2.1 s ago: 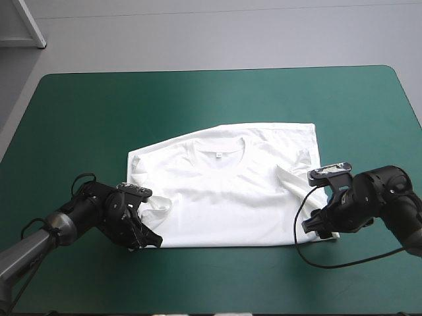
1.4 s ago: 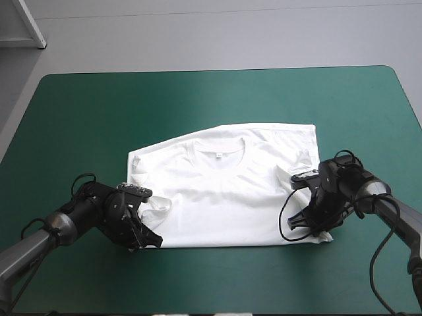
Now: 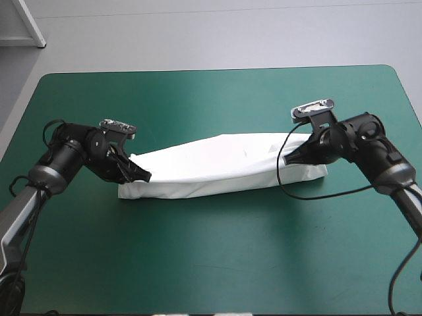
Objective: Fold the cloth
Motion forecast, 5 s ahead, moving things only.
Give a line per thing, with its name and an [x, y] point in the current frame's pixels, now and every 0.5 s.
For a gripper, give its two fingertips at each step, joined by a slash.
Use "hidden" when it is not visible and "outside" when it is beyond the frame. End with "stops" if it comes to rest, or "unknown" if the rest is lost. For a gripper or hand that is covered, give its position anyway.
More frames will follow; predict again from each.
white T-shirt: [226, 166] [224, 156] [224, 155] [224, 155] [224, 155] [224, 155] [224, 155] [223, 155] [221, 154] [216, 150] [209, 143]
left gripper: [129, 180]/[134, 180] [136, 143]/[140, 141] [150, 137]/[158, 135] [164, 131]/[176, 128] [179, 125]/[193, 122] [200, 147]/[207, 145] [212, 159]/[216, 158] stops
right gripper: [303, 157]/[306, 161] [299, 128]/[303, 131] [310, 125]/[314, 133] [321, 122]/[326, 135] [332, 119]/[338, 138] [333, 133]/[338, 145] [324, 144]/[334, 154] [304, 149]/[316, 158] [292, 148]/[297, 152] [282, 134]/[286, 138] [262, 109]/[265, 114]

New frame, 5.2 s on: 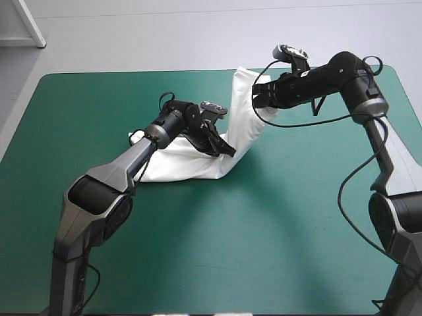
white T-shirt: [206, 141] [202, 140] [187, 144] [170, 150] [169, 152] [169, 154] [167, 154] [178, 148] [217, 137] [268, 124] [318, 112]
left gripper: [214, 156]/[218, 155] [177, 134]/[182, 133] [121, 153]/[126, 153] [86, 196]/[92, 196] [85, 197]/[91, 196] [85, 197]/[90, 196] [88, 199]/[93, 198] [89, 199]/[94, 199] [91, 191]/[97, 188] [94, 179]/[101, 171] [97, 167]/[106, 154]
right gripper: [254, 100]/[257, 105] [247, 100]/[250, 105] [198, 111]/[202, 116] [152, 131]/[156, 136] [177, 118]/[186, 121] [202, 111]/[216, 113] [202, 158]/[212, 157] [211, 149]/[215, 150] [255, 123]/[260, 127] [312, 96]/[318, 103] [369, 69]/[375, 78]

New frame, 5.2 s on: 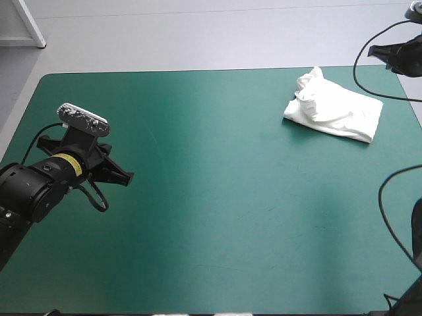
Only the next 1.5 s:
left gripper: [98, 163]/[107, 149] [104, 186]/[113, 172] [110, 209]/[119, 196] [113, 223]/[123, 210]
right gripper: [386, 61]/[393, 71] [371, 119]/[377, 130] [357, 177]/[361, 189] [348, 213]/[351, 225]

